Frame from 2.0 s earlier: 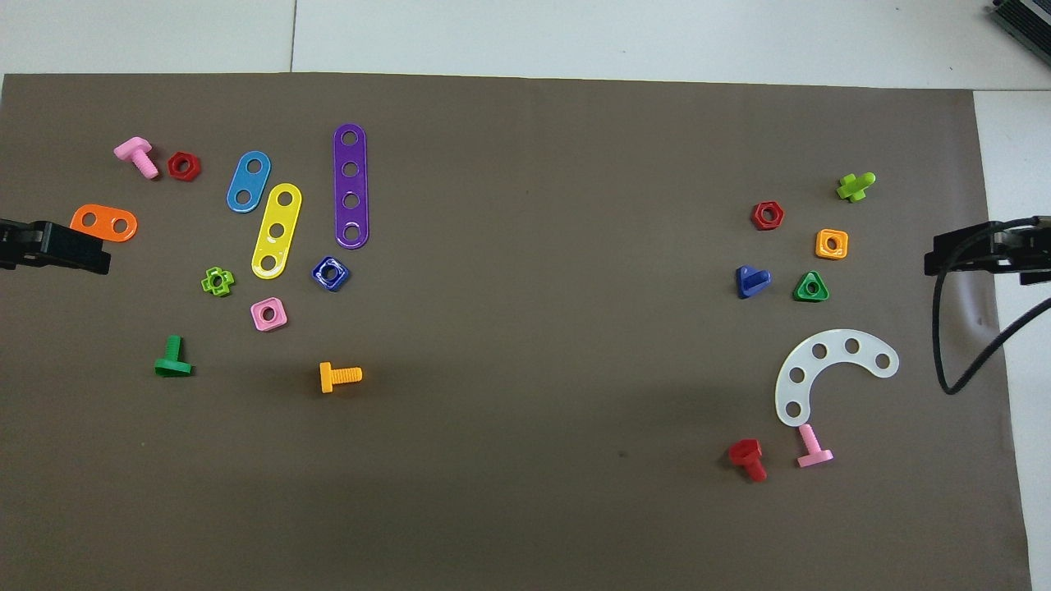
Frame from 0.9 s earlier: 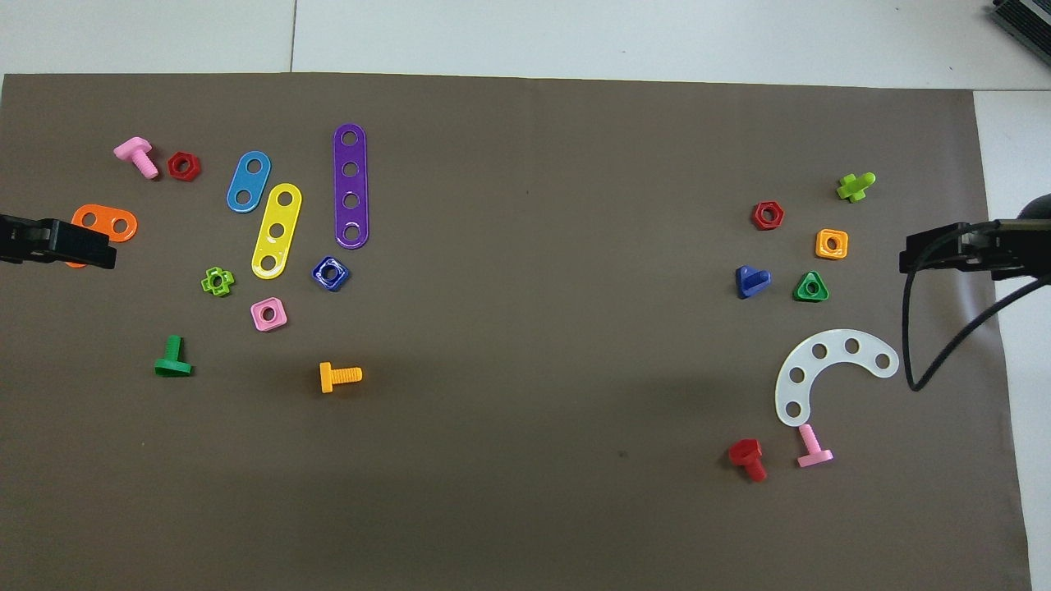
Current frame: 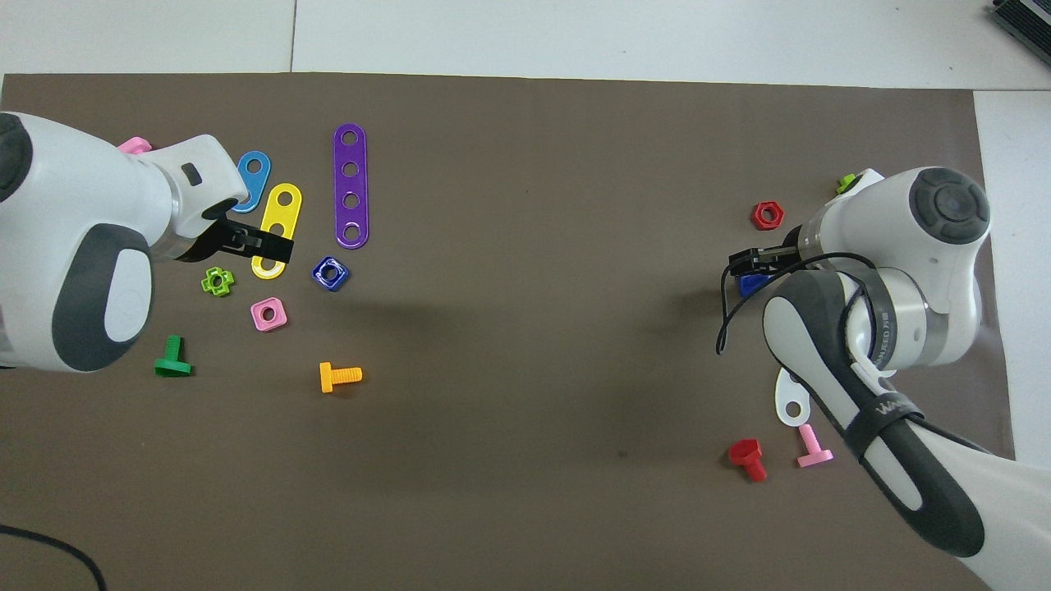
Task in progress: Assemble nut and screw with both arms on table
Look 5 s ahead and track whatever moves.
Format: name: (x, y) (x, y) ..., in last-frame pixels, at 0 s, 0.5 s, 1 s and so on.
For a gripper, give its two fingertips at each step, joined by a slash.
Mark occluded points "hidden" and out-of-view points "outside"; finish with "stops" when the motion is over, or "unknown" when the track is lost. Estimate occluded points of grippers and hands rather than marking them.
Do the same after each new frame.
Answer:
blue square nut: (330, 274) (330, 274) (330, 274) (330, 274) hidden hidden (337, 284) (329, 272) (329, 258) (382, 259) (458, 268)
blue triangular-head screw: (752, 281) (752, 281) (752, 281) (752, 281) (755, 280) (681, 257) (578, 268) hidden hidden (514, 279) (514, 279)
robot's left gripper: (282, 248)/(215, 232) (304, 264)/(252, 237) (341, 279)/(297, 248) (345, 290)/(307, 257) (346, 296)/(313, 267) (345, 293)/(320, 272) (343, 291)/(323, 274) (329, 278)/(305, 264) (329, 271)/(300, 266) (386, 262)/(356, 263) (474, 275)/(444, 277)
robot's right gripper: (796, 267)/(737, 271) (779, 276)/(733, 283) (770, 277)/(738, 282) (764, 275)/(744, 278) (760, 273)/(749, 274) (693, 241)/(681, 240) (546, 272)/(534, 270) (521, 275)/(509, 272) (550, 264)/(497, 251) (736, 216)/(665, 194) (933, 243)/(852, 226)

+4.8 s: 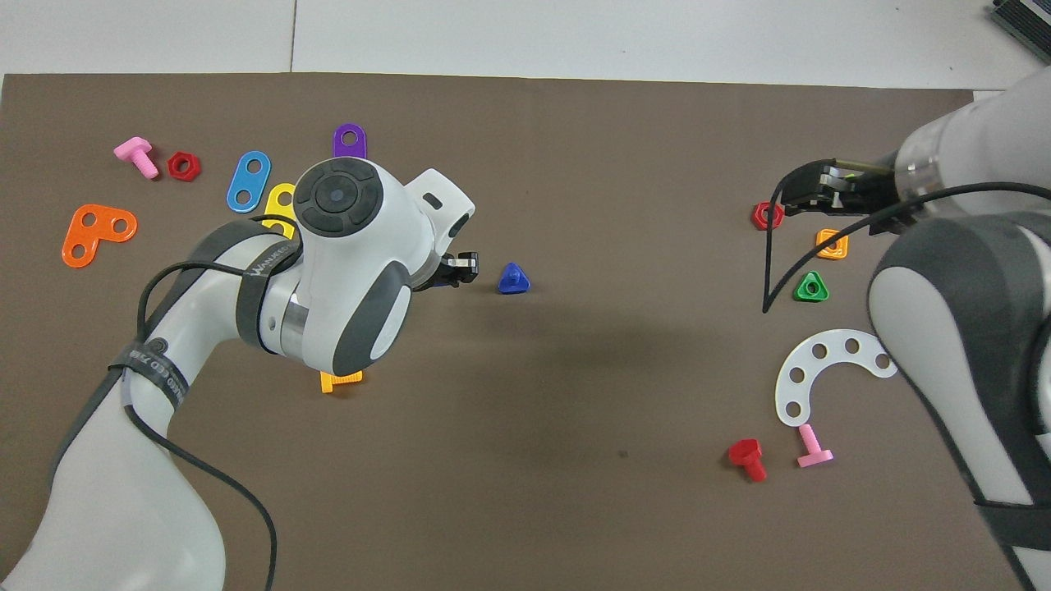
blue square nut: (458, 268) hidden hidden hidden hidden hidden (524, 289) stops
robot's left gripper: (451, 276)/(420, 278) (507, 272)/(476, 275) (524, 272)/(495, 275) (530, 273)/(500, 276) (530, 280)/(501, 283) (532, 290)/(504, 292) (544, 284)/(486, 288) (509, 252)/(448, 260) (363, 219)/(294, 223) (234, 249)/(167, 250) (160, 269)/(82, 272)
robot's right gripper: (868, 225)/(790, 207) (1008, 275)/(922, 262) stops

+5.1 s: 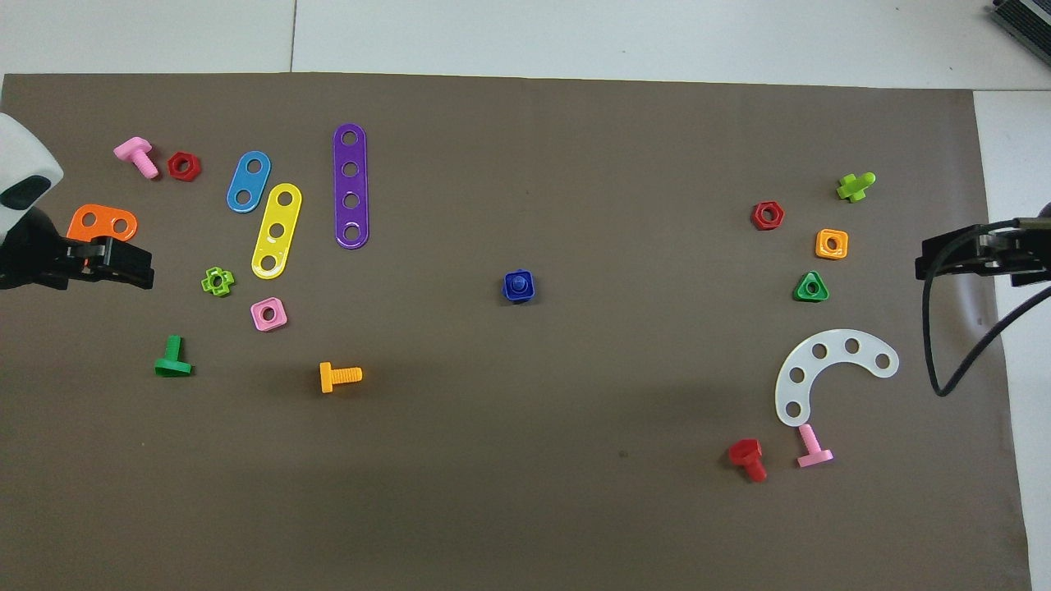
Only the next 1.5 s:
robot's left gripper: (144, 276)/(63, 277) (120, 282)/(25, 282) (124, 277)/(31, 274) (121, 274)/(28, 271)

